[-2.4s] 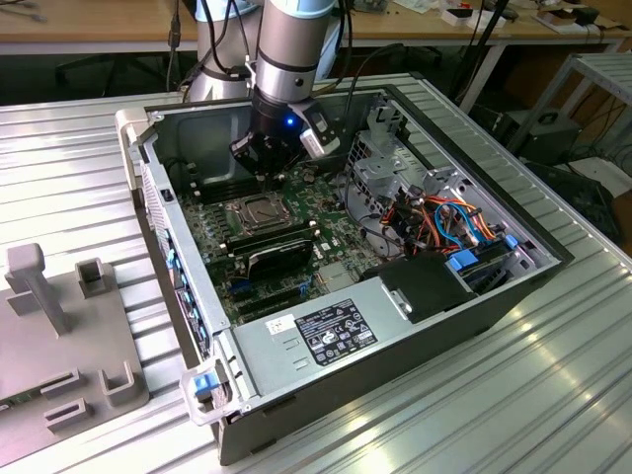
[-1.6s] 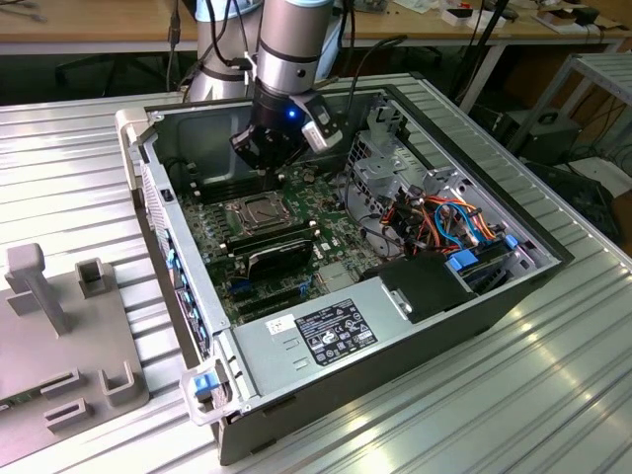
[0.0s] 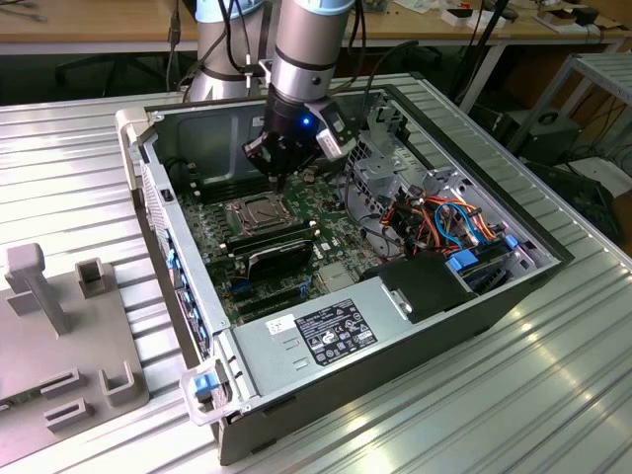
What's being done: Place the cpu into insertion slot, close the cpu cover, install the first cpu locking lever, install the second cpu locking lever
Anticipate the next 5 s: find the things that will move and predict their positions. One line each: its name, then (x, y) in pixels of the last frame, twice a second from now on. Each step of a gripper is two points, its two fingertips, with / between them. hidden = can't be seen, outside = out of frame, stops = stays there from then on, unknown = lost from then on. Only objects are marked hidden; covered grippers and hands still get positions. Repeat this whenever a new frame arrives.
gripper: (277, 188)/(277, 188) (277, 188)/(277, 188) (279, 190)/(278, 190) (281, 195)/(281, 195) (283, 198)/(283, 198) (285, 201)/(285, 201) (287, 205)/(287, 205) (289, 207)/(289, 207) (291, 206)/(290, 206) (290, 209)/(289, 209) (284, 211)/(284, 211)

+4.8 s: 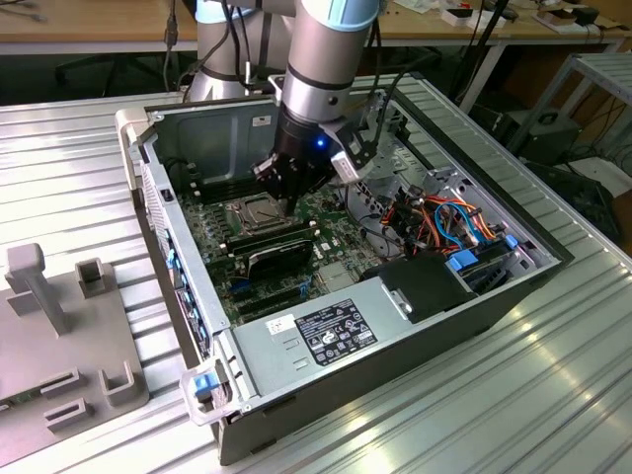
gripper: (286, 210)/(286, 210) (279, 213)/(278, 213) (274, 214)/(274, 214) (266, 216)/(266, 216) (265, 218)/(265, 219) stops

